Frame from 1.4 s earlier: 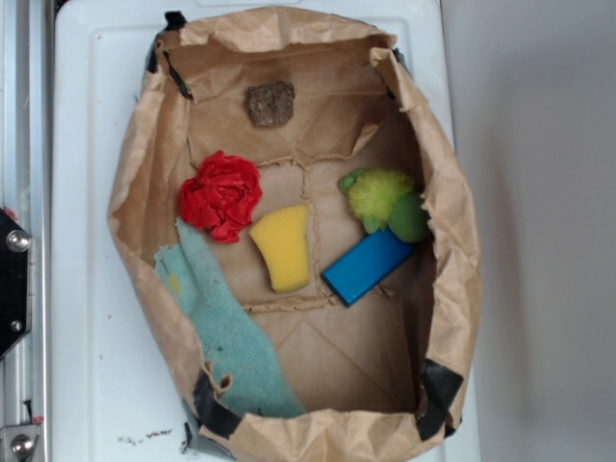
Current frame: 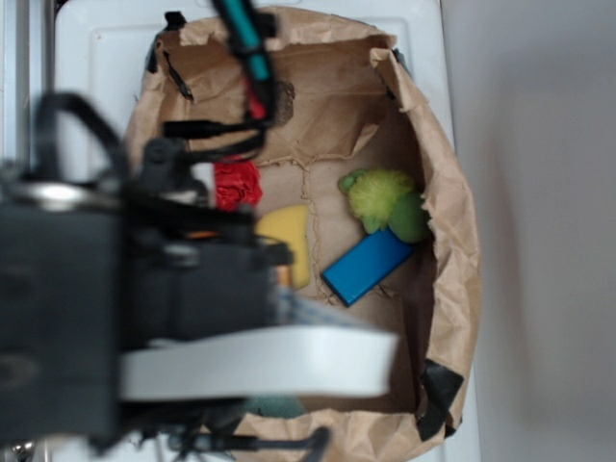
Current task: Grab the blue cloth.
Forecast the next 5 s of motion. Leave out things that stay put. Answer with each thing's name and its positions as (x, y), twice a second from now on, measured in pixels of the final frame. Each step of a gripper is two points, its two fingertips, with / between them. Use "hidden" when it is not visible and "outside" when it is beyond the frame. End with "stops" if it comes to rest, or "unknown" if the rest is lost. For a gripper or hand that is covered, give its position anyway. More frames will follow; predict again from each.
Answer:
yellow sponge: (283, 247) hidden hidden hidden hidden hidden hidden hidden hidden hidden (266, 247)
robot gripper: (197, 236)/(197, 346) (283, 233)/(282, 338) (278, 241)/(270, 343) (273, 250)/(259, 348) (269, 255)/(252, 351) (272, 255)/(255, 351) (285, 256)/(268, 350) (309, 256)/(284, 346) (298, 260)/(271, 348) (267, 265)/(247, 350) (244, 274)/(231, 354)

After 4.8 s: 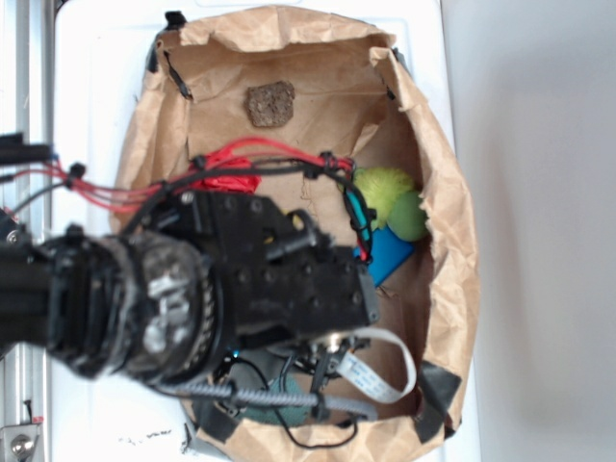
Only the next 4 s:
light blue cloth: (224, 325) (224, 325) (225, 324) hidden hidden hidden (246, 289) hidden hidden
yellow sponge: (277, 247) (265, 247) (265, 247) (265, 247) (265, 247) (265, 247) (265, 247) hidden hidden
robot gripper: (248, 268)/(233, 351) (243, 285)/(233, 345) (240, 303)/(236, 330) (236, 305)/(234, 321) (231, 299)/(229, 316) (248, 294)/(246, 312) (273, 293)/(271, 313) (296, 269)/(294, 291) (311, 255)/(309, 278)

